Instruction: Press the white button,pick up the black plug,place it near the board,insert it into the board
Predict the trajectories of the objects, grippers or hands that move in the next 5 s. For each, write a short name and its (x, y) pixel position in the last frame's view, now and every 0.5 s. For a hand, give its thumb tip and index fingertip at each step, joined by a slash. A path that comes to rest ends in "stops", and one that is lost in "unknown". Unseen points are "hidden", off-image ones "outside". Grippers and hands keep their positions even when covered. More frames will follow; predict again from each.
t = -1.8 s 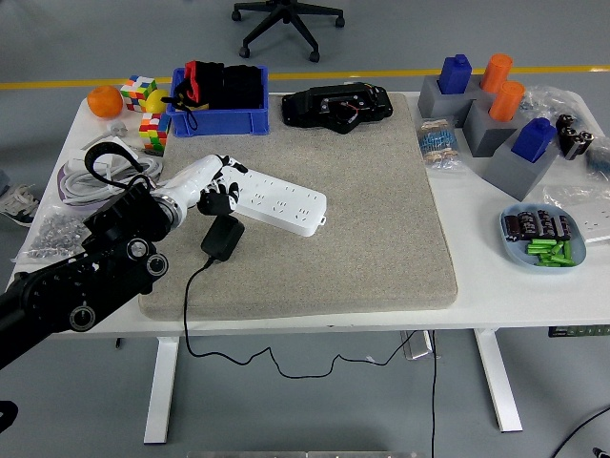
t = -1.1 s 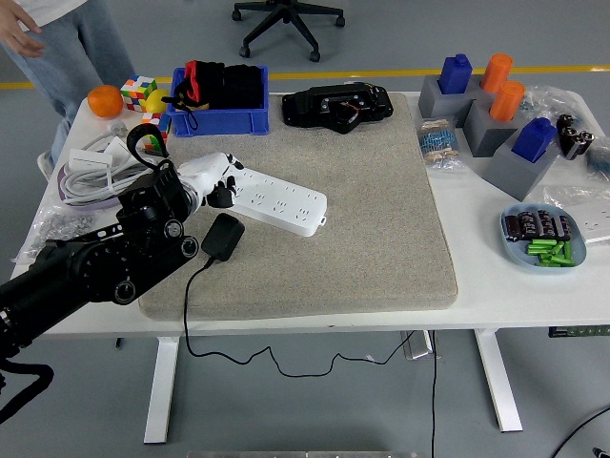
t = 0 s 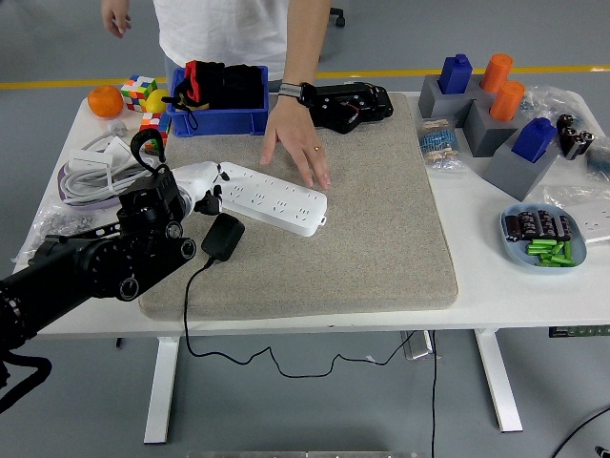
black plug: (223, 237) (223, 237) (223, 237) (223, 237) (223, 237) (223, 237) (223, 237) (223, 237) (223, 237) (222, 236) (229, 225)
white and black robot hand: (218, 188)/(228, 178) (218, 190)/(229, 180) (219, 190)/(230, 180) (228, 166)/(239, 156) (247, 197)/(246, 163) (256, 212)/(219, 176) (252, 235)/(218, 188) (250, 253)/(218, 198) (252, 252)/(224, 203) (234, 255)/(219, 215) (241, 244)/(224, 205)
human hand on the left: (124, 31)/(121, 37) (180, 25)/(174, 33) (185, 32)/(180, 41) (170, 46)/(166, 53) (188, 52)/(184, 60) stops
human hand on the right: (264, 163)/(311, 186) (266, 176)/(318, 198) (267, 177)/(319, 198) (267, 176)/(318, 198) (267, 177)/(318, 198) (268, 177)/(318, 198) (268, 177)/(318, 198) (268, 177)/(321, 197) (268, 177)/(330, 198) (268, 177)/(333, 202) (268, 177)/(333, 203)

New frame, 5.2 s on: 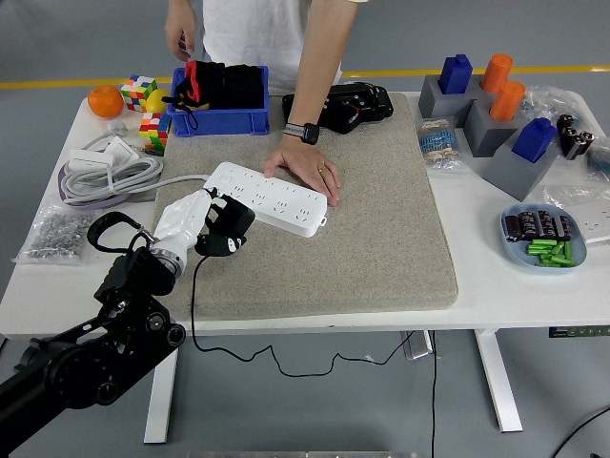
black plug: (232, 220) (235, 179) (229, 195) (228, 200) (228, 204) (227, 205) (226, 204) (226, 204) (227, 203) (230, 199) (232, 198)
white power strip: (266, 199) (266, 199) (269, 205) (269, 208) (270, 213) stops
white and black robot hand: (244, 239)/(226, 201) (250, 197)/(230, 159) (240, 210)/(223, 174) (241, 216)/(221, 179) (242, 221)/(221, 181) (240, 223)/(222, 167) (267, 201)/(229, 153) (260, 207)/(227, 150) (244, 230)/(217, 187) (253, 227)/(227, 182) (261, 220)/(235, 177)
human hand on the left: (191, 52)/(188, 60) (192, 53)/(188, 61) (191, 52)/(187, 60) (190, 52)/(187, 60) (190, 69)/(185, 75) (215, 169)/(202, 179) (223, 165)/(203, 177) (224, 165)/(204, 177) (218, 161)/(203, 178) (224, 161)/(206, 178) (223, 161)/(205, 177)
human hand on the right: (268, 177)/(333, 203) (270, 177)/(333, 203) (274, 183)/(327, 203) (275, 187)/(326, 206) (279, 194)/(328, 215) stops

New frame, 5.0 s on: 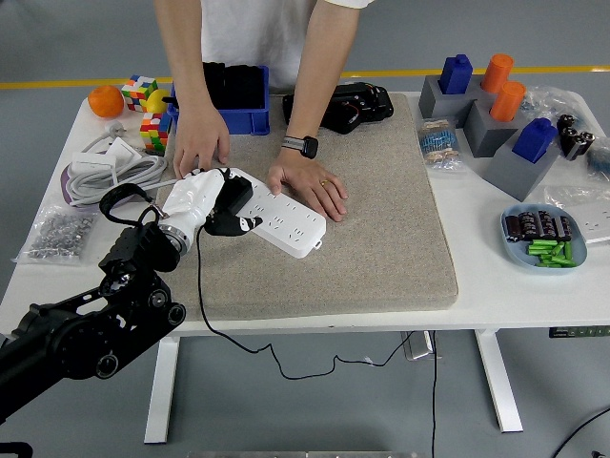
white and black robot hand: (261, 220)/(235, 177) (273, 225)/(244, 178) (263, 222)/(238, 179) (208, 144)/(180, 109) (112, 154)/(76, 129) (49, 156)/(6, 135) (26, 149)/(0, 124) (22, 140)/(0, 114) (9, 117)/(0, 89) (0, 111)/(3, 63) (0, 119)/(10, 58)
human hand on the left: (223, 161)/(205, 177) (228, 162)/(208, 178) (224, 161)/(205, 178) (226, 161)/(207, 184) (163, 65)/(155, 86) outside outside outside outside outside outside
human hand on the right: (275, 193)/(325, 217) (279, 194)/(329, 218) (275, 194)/(325, 217) (277, 193)/(326, 217) (278, 193)/(326, 216) (254, 53)/(268, 70) (98, 23)/(110, 33) outside outside outside outside

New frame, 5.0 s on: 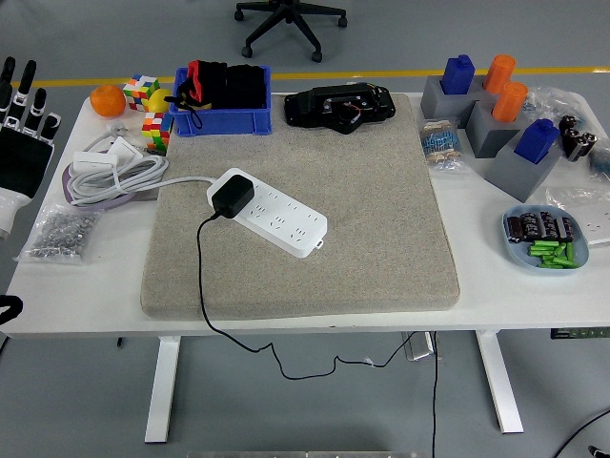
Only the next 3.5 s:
white and black robot hand: (0, 119)/(10, 58) (0, 138)/(2, 111) outside outside outside (0, 144)/(0, 120) (0, 139)/(2, 116) (0, 129)/(5, 105)

